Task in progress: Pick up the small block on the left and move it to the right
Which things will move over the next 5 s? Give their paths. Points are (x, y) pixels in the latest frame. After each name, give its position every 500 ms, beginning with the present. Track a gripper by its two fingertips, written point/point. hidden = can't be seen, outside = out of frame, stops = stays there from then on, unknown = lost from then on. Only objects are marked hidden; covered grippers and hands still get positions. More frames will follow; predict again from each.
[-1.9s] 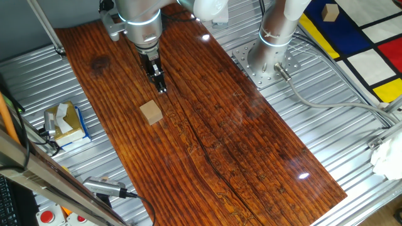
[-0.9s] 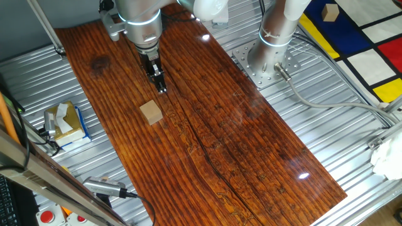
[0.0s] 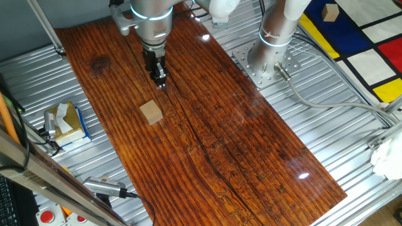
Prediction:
gripper: (159, 88)/(152, 76) (155, 83)/(155, 82) (154, 83)/(154, 83) (152, 80)/(152, 80) (149, 78)/(147, 74) (145, 83)/(139, 73) (143, 91)/(136, 79) (140, 98)/(131, 82) (139, 101)/(131, 84) (146, 106)/(140, 89) (153, 107)/(147, 90)

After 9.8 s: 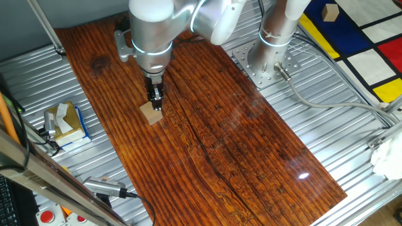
gripper: (155, 107)/(151, 94) (155, 107)/(151, 94) (155, 105)/(152, 96) (154, 105)/(151, 96) (155, 105)/(152, 96) (154, 105)/(151, 96) (156, 106)/(151, 94) (157, 108)/(149, 91) (158, 108)/(149, 91) (157, 108)/(147, 92) (153, 107)/(143, 91)

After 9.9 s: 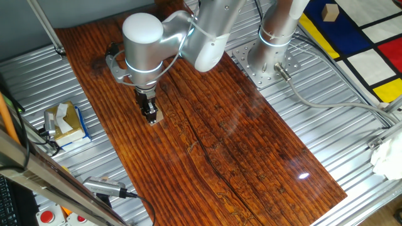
small wooden block: (152, 114) (154, 106) (156, 99) (157, 99) (158, 101) (161, 108) (165, 116) (169, 122) (176, 127) (180, 128) (183, 129)
gripper: (149, 122)/(141, 106) (149, 122)/(140, 106) (152, 106)/(145, 94) (153, 105)/(146, 92) (152, 109)/(146, 95) (155, 118)/(151, 104) (159, 124)/(155, 109) (163, 130)/(160, 114) (170, 136)/(167, 120) (176, 137)/(172, 121) (178, 136)/(174, 121)

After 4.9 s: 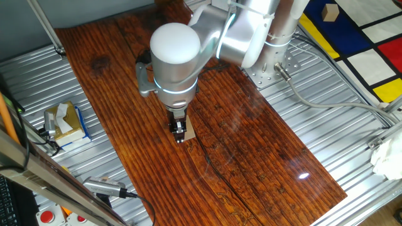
small wooden block: (183, 129) (184, 129) (184, 129) (184, 129) (184, 129) (184, 129) (184, 128) (185, 127) (184, 127) (189, 136) (196, 150)
gripper: (177, 137)/(174, 121) (178, 136)/(175, 121) (178, 137)/(174, 121) (178, 137)/(174, 121) (178, 136)/(174, 121) (178, 137)/(174, 121) (179, 136)/(173, 121) (180, 136)/(171, 122) (181, 136)/(172, 122) (184, 146)/(176, 131) (194, 163)/(188, 147)

